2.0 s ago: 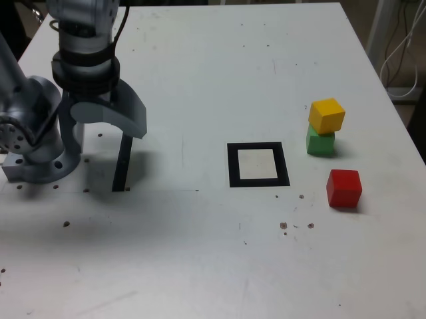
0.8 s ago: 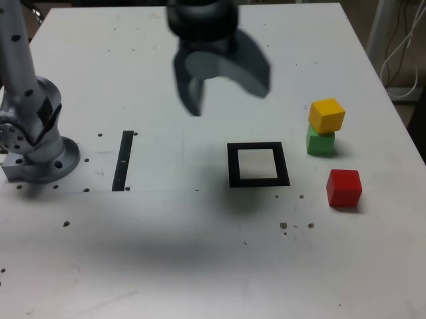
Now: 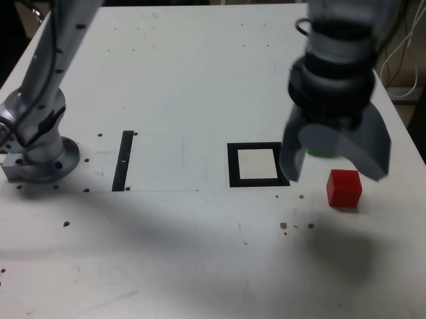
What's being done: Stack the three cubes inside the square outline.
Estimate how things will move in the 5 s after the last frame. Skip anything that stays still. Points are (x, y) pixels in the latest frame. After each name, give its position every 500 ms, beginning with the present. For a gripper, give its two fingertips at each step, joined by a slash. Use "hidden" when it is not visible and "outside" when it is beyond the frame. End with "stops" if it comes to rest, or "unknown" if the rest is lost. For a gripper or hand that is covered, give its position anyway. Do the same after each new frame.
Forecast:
red cube: (344, 189) (344, 189) (344, 189) (344, 189) (340, 187) (326, 176) (297, 160) (268, 155) (261, 154) (255, 156) (254, 157)
gripper: (372, 189)/(301, 169) (367, 211)/(303, 189) (368, 212)/(309, 190) (361, 212)/(313, 194) (340, 205)/(322, 199) (324, 198)/(315, 194) (286, 168)/(277, 166) (259, 171)/(250, 170) (259, 172)/(248, 171) (295, 175)/(238, 170) (291, 138)/(230, 131)

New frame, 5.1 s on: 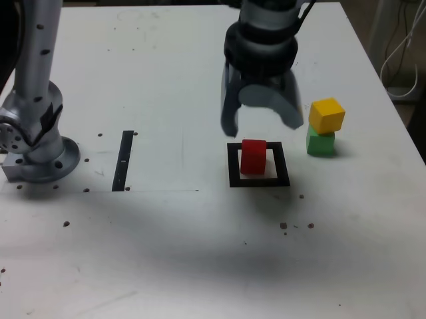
yellow cube: (326, 116) (326, 116) (326, 116) (326, 116) (326, 116) (326, 117) (296, 105) (268, 104) (254, 118) (249, 128) (251, 136)
gripper: (296, 132)/(234, 125) (363, 112)/(297, 106) (366, 113)/(306, 107) (356, 121)/(307, 115) (326, 125)/(309, 123) (321, 123)/(314, 122) (300, 110)/(293, 108) (259, 103)/(251, 102) (251, 122)/(244, 121) (249, 133)/(241, 132) (256, 141)/(243, 140)

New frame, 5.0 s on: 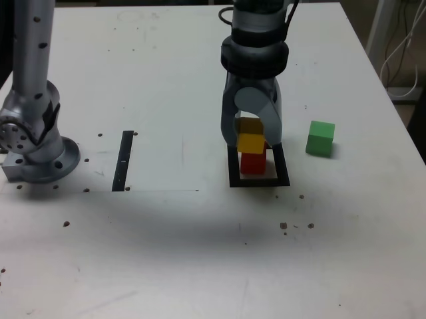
green cube: (320, 138) (320, 138) (320, 138) (320, 138) (320, 138) (320, 138) (320, 139) (317, 139) (313, 121) (292, 93) (263, 100)
gripper: (256, 141)/(243, 140) (299, 148)/(238, 139) (298, 126)/(236, 119) (330, 111)/(268, 96) (349, 137)/(292, 116) (352, 161)/(301, 141) (330, 154)/(305, 144) (321, 149)/(310, 145) (310, 136)/(305, 135) (289, 90)/(284, 90) (255, 113)/(250, 112)

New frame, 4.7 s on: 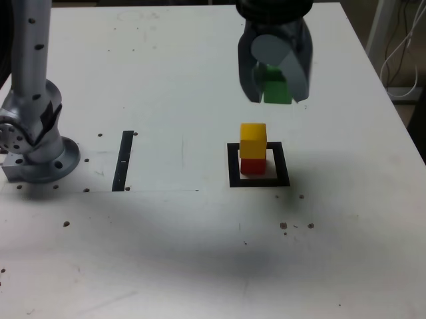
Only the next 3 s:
green cube: (278, 85) (254, 110) (254, 117) (254, 124) stops
gripper: (273, 95)/(268, 94) (248, 120)/(242, 119) (258, 131)/(242, 129) (299, 134)/(234, 124) (268, 102)/(202, 92) (188, 92)/(122, 79) (144, 137)/(84, 123)

